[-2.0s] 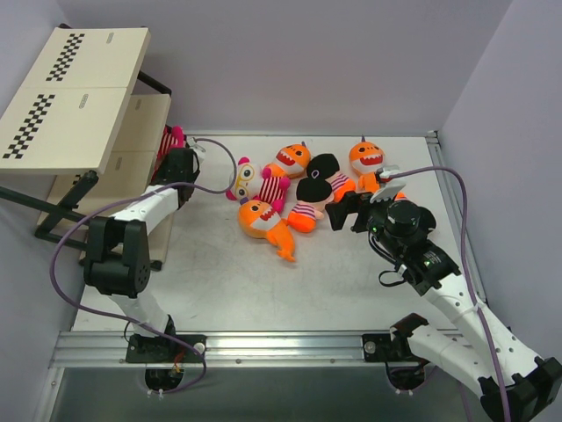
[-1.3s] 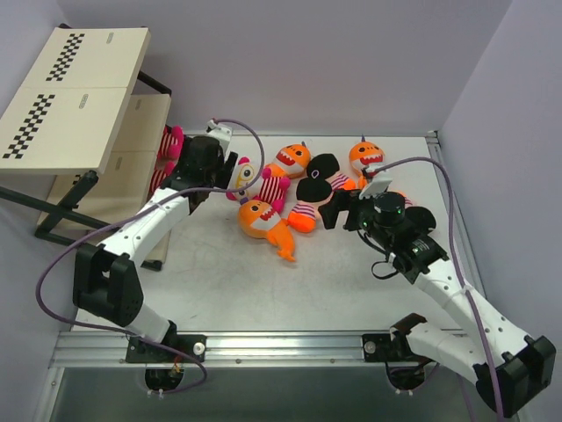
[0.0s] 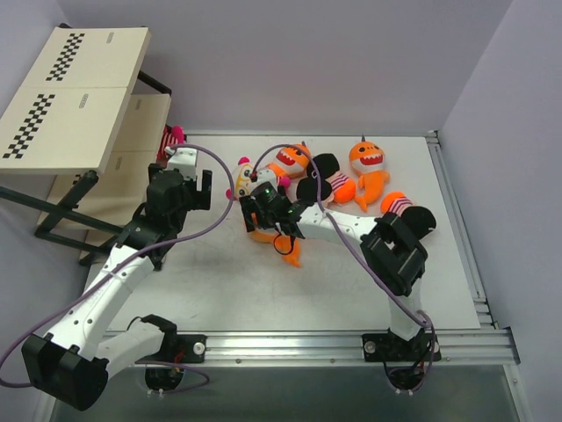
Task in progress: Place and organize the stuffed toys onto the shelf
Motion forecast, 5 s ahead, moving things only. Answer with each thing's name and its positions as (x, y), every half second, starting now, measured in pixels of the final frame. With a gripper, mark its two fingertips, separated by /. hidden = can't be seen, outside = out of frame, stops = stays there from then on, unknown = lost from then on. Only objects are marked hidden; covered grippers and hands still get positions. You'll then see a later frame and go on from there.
orange shark plush: (270, 230) (321, 247) stops
white and pink striped plush: (258, 185) (258, 185) (258, 185) (258, 185) (258, 185) (251, 194) (244, 204) (237, 213) (232, 214) (229, 215) (226, 219)
black-haired boy doll: (309, 203) (336, 205) (339, 208) stops
robot's left gripper: (170, 183)/(204, 187) (173, 184)/(206, 189) (173, 184)/(207, 189) (174, 184)/(207, 189) (177, 184)/(209, 190) (190, 187)/(222, 196) (228, 203)/(257, 221) (246, 236)/(272, 256) (237, 241)/(265, 257) (242, 237)/(268, 251) (242, 237)/(265, 252)
robot's right gripper: (249, 221)/(270, 215) (295, 228)/(318, 225) (290, 195)/(314, 192) (279, 190)/(300, 186) (272, 187)/(287, 184) (275, 189)/(276, 189) (269, 204)/(270, 204) (260, 220)/(261, 220) (256, 219)/(257, 220) (254, 221)/(255, 221) (251, 224)/(252, 224)

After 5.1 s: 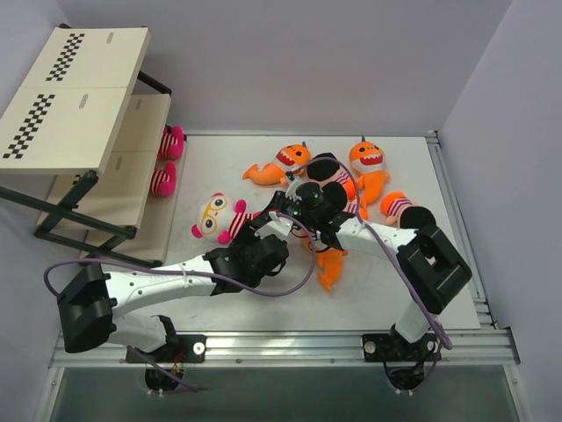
white and pink striped plush: (226, 220) (227, 222) (234, 230) (222, 224) (187, 216) (162, 223) (146, 228) (133, 225) (125, 223) (125, 220) (127, 218)
robot's left gripper: (243, 237)/(263, 250) (250, 242)/(252, 242) (247, 243)/(248, 243) (235, 236)/(236, 236) (199, 219)/(199, 219) (182, 228)/(182, 228) (173, 237)/(173, 237) (162, 239)/(162, 239) (151, 233)/(151, 233) (150, 226)/(151, 227) (152, 227)/(152, 227)
robot's right gripper: (251, 225)/(251, 225) (250, 223)/(251, 224) (258, 208)/(273, 213) (305, 186)/(325, 192) (328, 189)/(350, 195) (330, 194)/(351, 200) (325, 198)/(346, 200) (309, 209)/(332, 206) (301, 216)/(324, 211) stops

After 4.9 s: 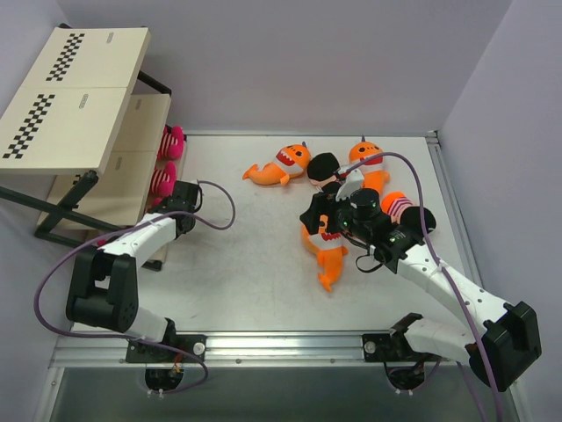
black-haired boy doll: (339, 208) (339, 208) (339, 208) (339, 208) (339, 208) (339, 208) (339, 208) (339, 208) (341, 204) (337, 200) (294, 205)
robot's left gripper: (153, 227)/(153, 228) (149, 225)/(154, 228) (145, 223)/(158, 231) (148, 218)/(172, 231) (182, 198)/(210, 213) (172, 196)/(207, 207) (181, 210)/(214, 222) (181, 213)/(213, 225) (184, 214)/(216, 226) (188, 214)/(219, 227) (222, 216)/(249, 226)
robot's right gripper: (301, 217)/(324, 211) (301, 217)/(324, 211) (300, 217)/(323, 211) (300, 215)/(323, 209) (309, 203)/(333, 200) (337, 206)/(361, 210) (343, 209)/(368, 218) (341, 214)/(363, 223) (345, 220)/(356, 224) (349, 209)/(350, 209) (306, 213)/(307, 213)

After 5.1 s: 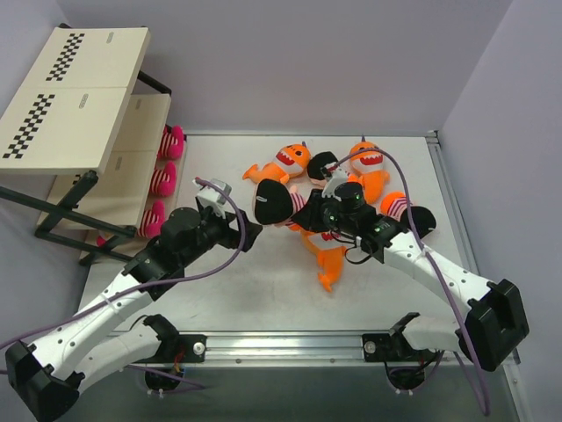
black-haired boy doll: (283, 206) (268, 209) (264, 208) (255, 202) (255, 201) (255, 201) (257, 195) (261, 186) (254, 182) (246, 181) (243, 178)
robot's left gripper: (236, 216)/(262, 227) (247, 210)/(269, 218) (251, 209)/(252, 209) (241, 201)/(242, 201) (242, 203)/(243, 202) (243, 203)/(244, 203) (228, 201)/(252, 201) (197, 187)/(233, 199) (216, 207)/(243, 234) (224, 202)/(247, 232) (234, 198)/(253, 226)
robot's right gripper: (293, 218)/(294, 218) (275, 228)/(276, 228) (266, 237)/(285, 229) (272, 235)/(298, 217) (261, 242)/(286, 218) (265, 229)/(276, 219) (268, 225)/(269, 224) (273, 216)/(274, 216) (259, 215)/(259, 215) (255, 214)/(255, 214) (251, 213)/(251, 213)

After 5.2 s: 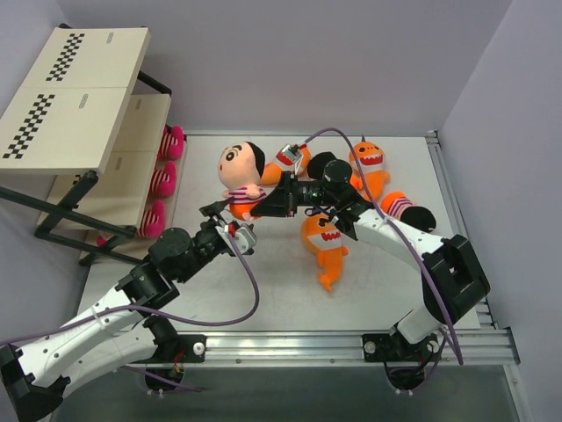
black-haired boy doll: (242, 178) (241, 180) (234, 182) (237, 169) (212, 120) (174, 90) (160, 93) (146, 95) (136, 97) (128, 100) (129, 98)
robot's left gripper: (235, 198)/(254, 225) (240, 203)/(249, 216) (242, 210)/(243, 211) (242, 205)/(243, 206) (222, 131)/(223, 132) (190, 106)/(191, 107) (173, 105)/(174, 106) (161, 102)/(162, 103) (151, 103)/(153, 103) (141, 104)/(156, 109) (139, 97)/(165, 105)
robot's right gripper: (251, 213)/(251, 213) (249, 216)/(249, 216) (249, 216)/(250, 214) (276, 178)/(293, 171) (305, 181)/(331, 174) (308, 185)/(334, 178) (309, 186)/(336, 179) (308, 188)/(335, 181) (306, 190)/(332, 183) stops

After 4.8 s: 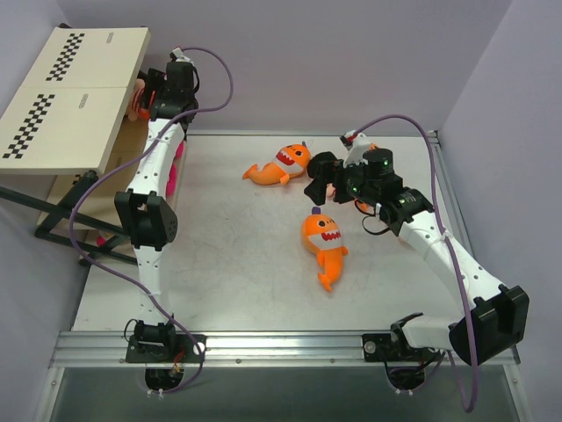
black-haired boy doll: (409, 215) (409, 215) (409, 215) (409, 215) (409, 215) (409, 215) (409, 215) (404, 213) (408, 205) (371, 196) (324, 193)
robot's left gripper: (139, 100)/(161, 107) (142, 95)/(172, 104) (159, 84)/(191, 92) (182, 101)/(215, 109) (198, 171)/(229, 182) (205, 192)/(235, 205) (208, 193)/(237, 209) (209, 193)/(237, 210) (214, 195)/(242, 212) (237, 200)/(260, 224) (274, 200)/(286, 228)
robot's right gripper: (305, 190)/(331, 184) (305, 191)/(330, 184) (307, 195)/(332, 189) (319, 190)/(347, 187) (346, 186)/(377, 191) (409, 201)/(432, 221) (422, 212)/(434, 239) (415, 213)/(422, 230) (420, 220)/(421, 221) (389, 190)/(390, 191) (338, 194)/(339, 194)

